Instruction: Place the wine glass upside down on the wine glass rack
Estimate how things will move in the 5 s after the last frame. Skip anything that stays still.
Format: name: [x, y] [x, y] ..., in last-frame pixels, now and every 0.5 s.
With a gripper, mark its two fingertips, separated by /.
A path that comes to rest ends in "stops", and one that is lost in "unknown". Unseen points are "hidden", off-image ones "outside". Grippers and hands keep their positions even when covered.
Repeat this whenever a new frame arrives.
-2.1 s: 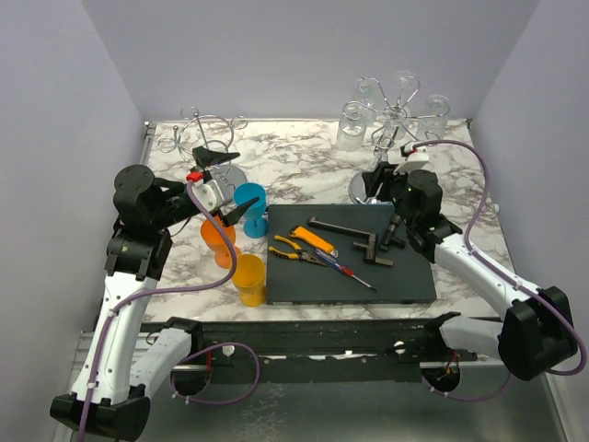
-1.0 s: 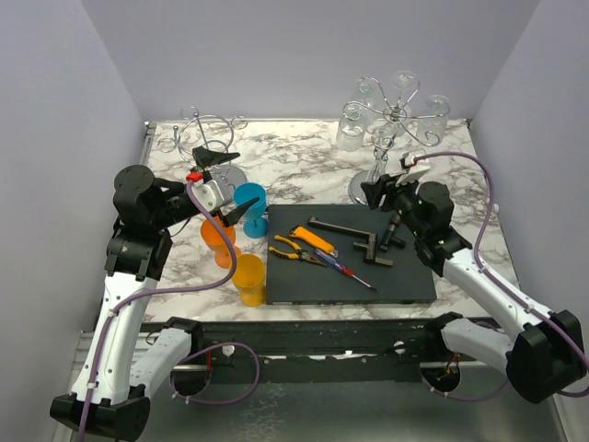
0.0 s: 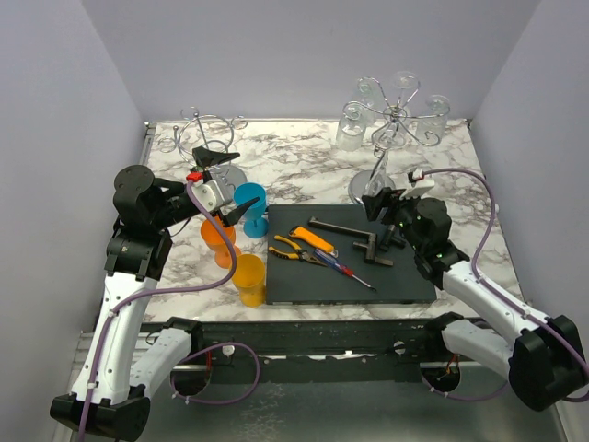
robot's left gripper: [241, 155]/[260, 197] [241, 155]/[260, 197] [243, 157]/[262, 197] [240, 166]/[261, 198] [214, 159]/[246, 179] [205, 166]/[239, 181] stops
robot's right gripper: [365, 195]/[387, 193] [372, 199]/[396, 198] [403, 134]/[423, 136] [362, 130]/[384, 129] [282, 168]/[303, 160] [264, 200]/[284, 192] [252, 209]/[272, 201] [251, 199]/[269, 192] [256, 191]/[274, 185] [247, 185]/[264, 179] [262, 196]/[262, 196]

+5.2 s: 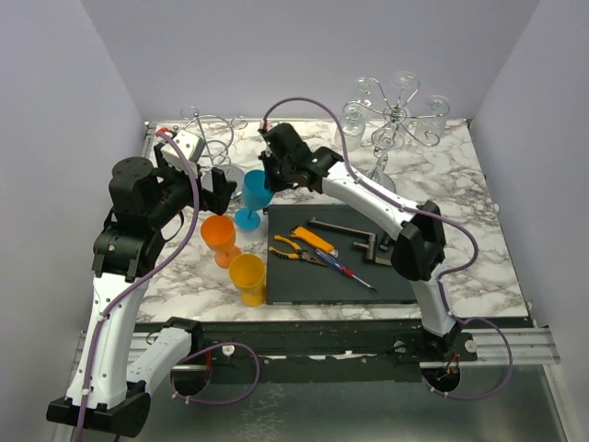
blue wine glass: [254, 195] [303, 153] [295, 160] [288, 169] [282, 183] [270, 209] [266, 218] [265, 217] [264, 213] [281, 167] [361, 107]
robot's left gripper: [201, 166]/[236, 182] [216, 171]/[247, 187] [242, 177]/[265, 193] [257, 180]/[264, 185] [255, 173]/[256, 174] [241, 166]/[241, 168] [240, 172]/[241, 173] [242, 169]/[243, 171] [246, 166]/[246, 168] [232, 129]/[252, 173] [222, 120]/[252, 161]
robot's right gripper: [268, 185]/[268, 185] [323, 142]/[323, 142] [316, 149]/[316, 149] [301, 160]/[301, 160] [291, 176]/[307, 167] [314, 207]/[337, 188] [293, 204]/[314, 186] [274, 224]/[286, 205] [256, 237]/[267, 218] [269, 206]/[286, 189] [347, 107]/[375, 98]

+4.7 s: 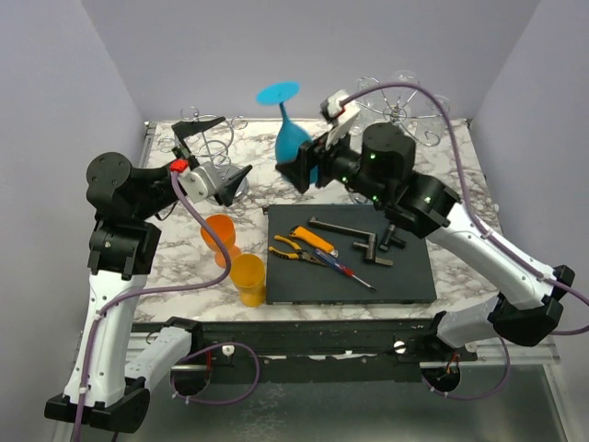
blue wine glass: [292, 137] [407, 87] [446, 132] [449, 167] [446, 167] [439, 157] [429, 155] [421, 156] [421, 161] [424, 164] [419, 159]
robot's left gripper: [226, 119]/[252, 164] [223, 120]/[253, 161] [224, 122]/[254, 161] [224, 128]/[254, 168] [223, 132]/[253, 172] [225, 134]/[254, 173] stops
robot's right gripper: [282, 161]/[305, 144] [386, 106]/[416, 101] [434, 145]/[466, 146] [430, 186]/[459, 189] [437, 179]/[464, 185] [425, 170]/[450, 173] [412, 168]/[435, 168] [405, 169]/[428, 166] [405, 176]/[429, 171] [410, 181]/[435, 179] [409, 184]/[440, 187]

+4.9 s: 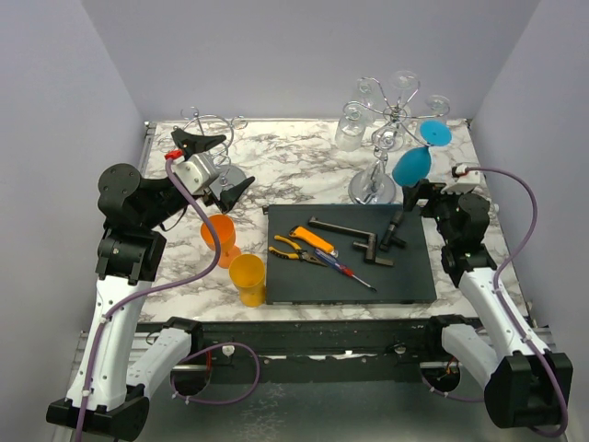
small chrome ring rack: [212, 155] [212, 155] [212, 155] [212, 155] [212, 155] [212, 155] [212, 155] [212, 155] [215, 156] [234, 163] [240, 166]
robot's left gripper: [226, 137]/[255, 176] [229, 139]/[257, 176] [217, 131]/[250, 151] [208, 125]/[243, 140] [208, 125]/[243, 141] [208, 125]/[243, 141] [190, 105]/[226, 113] [176, 110]/[208, 111] [203, 119]/[212, 120] [229, 127]/[232, 128] [232, 131]/[251, 136]
robot's right gripper: [407, 185]/[438, 187] [434, 161]/[469, 166] [423, 125]/[455, 129] [398, 86]/[423, 88] [387, 102]/[409, 102] [387, 103]/[411, 103] [313, 97]/[344, 90] [276, 144]/[301, 135] [281, 164]/[301, 157] [287, 182]/[302, 177] [285, 188]/[306, 182]

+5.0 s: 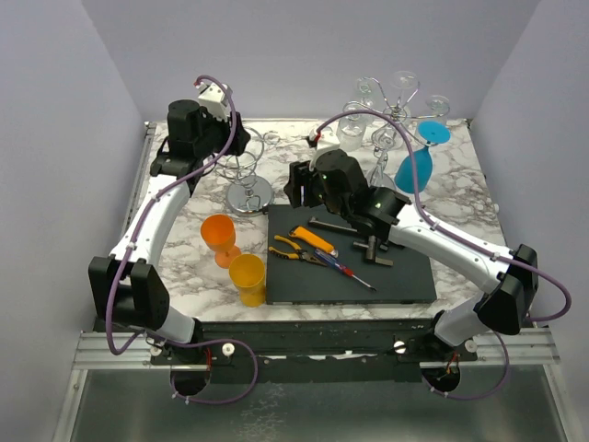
orange wine glass: [221, 239] [221, 239] [221, 239] [222, 237] [240, 208] [257, 180] [268, 175] [280, 169] [245, 174] [204, 179] [185, 175]
robot's left gripper: [233, 131]/[250, 136] [208, 112]/[243, 123] [176, 124]/[217, 133] [171, 129]/[213, 136] [166, 124]/[210, 132] [185, 132]/[225, 147] [218, 150]/[246, 168] [222, 155]/[241, 163] [231, 153]/[231, 153] [183, 163]/[183, 163] [176, 159]/[176, 160]
robot's right gripper: [285, 188]/[306, 182] [242, 200]/[268, 189] [218, 221]/[242, 208] [222, 228]/[240, 218] [231, 226]/[231, 225] [285, 159]/[285, 159] [298, 156]/[298, 156] [308, 153]/[308, 153] [296, 170]/[316, 161] [321, 186]/[346, 177] [317, 191]/[342, 182]

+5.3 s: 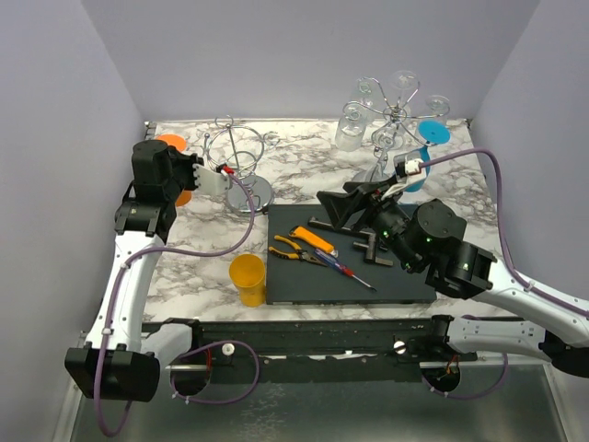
orange wine glass: [177, 171] [185, 164] [191, 167] [193, 169] [193, 169] [189, 176] [189, 181] [193, 181] [205, 184] [212, 192] [212, 196]
robot's left gripper: [174, 151]/[174, 151] [186, 147]/[186, 148] [190, 147]/[190, 147] [195, 151]/[195, 151] [193, 148]/[193, 149] [187, 157]/[187, 157] [188, 161]/[188, 161] [196, 158]/[196, 158] [200, 156]/[200, 161] [202, 153]/[205, 173] [199, 141]/[212, 173]

